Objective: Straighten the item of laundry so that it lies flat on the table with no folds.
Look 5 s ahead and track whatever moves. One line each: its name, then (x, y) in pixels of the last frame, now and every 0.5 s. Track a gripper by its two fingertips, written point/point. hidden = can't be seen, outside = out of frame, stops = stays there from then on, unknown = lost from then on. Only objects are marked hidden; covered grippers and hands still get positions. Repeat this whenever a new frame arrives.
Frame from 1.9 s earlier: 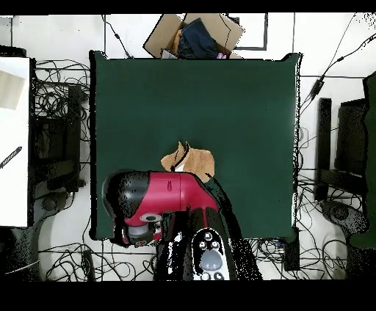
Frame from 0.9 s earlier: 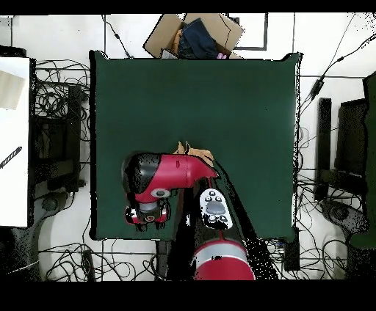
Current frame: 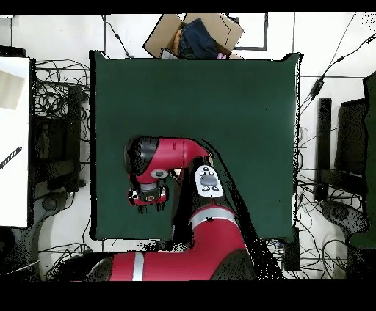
gripper: (145, 211)/(157, 209) (144, 198)/(155, 196) (143, 189)/(154, 187) (142, 180)/(153, 178) (137, 168)/(148, 165) (133, 155)/(143, 153) (133, 151)/(144, 149) (138, 148)/(148, 146) (140, 140)/(150, 139) stops

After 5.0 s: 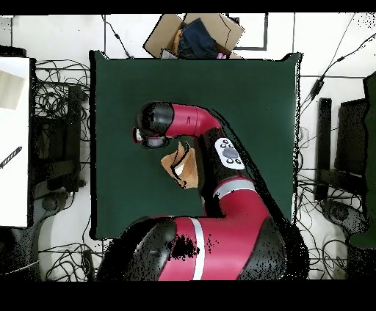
gripper: (142, 141)/(153, 139) (143, 141)/(154, 140) (151, 134)/(162, 134) (160, 129)/(170, 130) (167, 129)/(177, 130) (172, 127)/(182, 128) (175, 127)/(185, 128) (178, 126)/(188, 127) (183, 122)/(194, 123) (188, 124)/(199, 125) (191, 131)/(202, 132)

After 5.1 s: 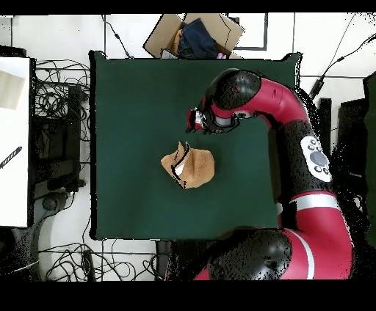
gripper: (191, 132)/(202, 133) (190, 137)/(201, 138) (185, 140)/(196, 140) (184, 143)/(195, 143) (179, 147)/(190, 146) (176, 149)/(187, 149) (175, 149)/(185, 149) (172, 148)/(182, 148) (172, 148)/(182, 148) (174, 147)/(184, 146) (176, 147)/(181, 147)

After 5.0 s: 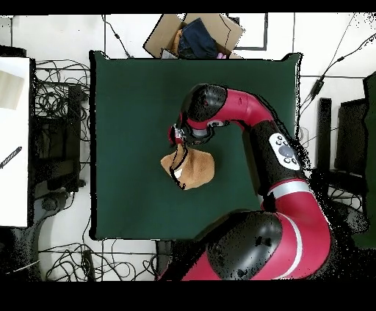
gripper: (175, 147)/(182, 147) (179, 147)/(179, 147) (179, 147)/(179, 147) (180, 142)/(180, 142) (182, 141)/(182, 141) (185, 137)/(185, 137) (187, 134)/(187, 134) (188, 135)/(188, 135) (185, 141)/(185, 141) (177, 145)/(186, 142) (176, 145)/(186, 142)

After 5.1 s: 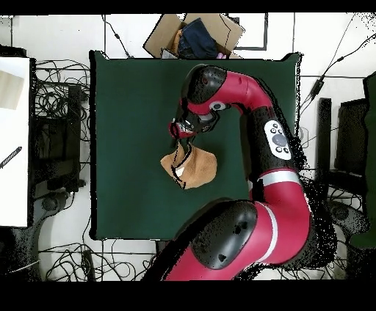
tan towel: (190, 166) (190, 167) (190, 168) (195, 165) (210, 154) stops
gripper: (175, 147)/(185, 143) (175, 154)/(185, 149) (182, 161)/(193, 156) (183, 166)/(194, 161) (185, 168)/(196, 163) (189, 168)/(200, 164) (186, 165)/(196, 161) (167, 166)/(177, 161) (148, 179)/(159, 172) (146, 185)/(156, 179) (145, 188)/(155, 182)

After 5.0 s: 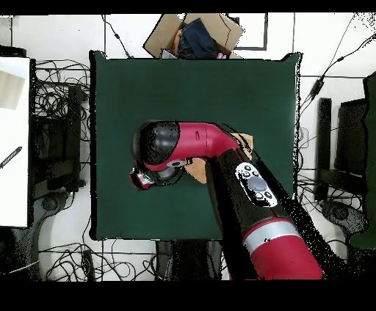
gripper: (145, 188)/(155, 182) (143, 190)/(154, 184) (143, 190)/(153, 183) (142, 190)/(153, 183) (141, 184)/(152, 177) (136, 181)/(147, 174) (132, 184)/(142, 178) (133, 186)/(144, 181) (137, 184)/(147, 178) (138, 177)/(149, 172) (147, 174)/(158, 170)

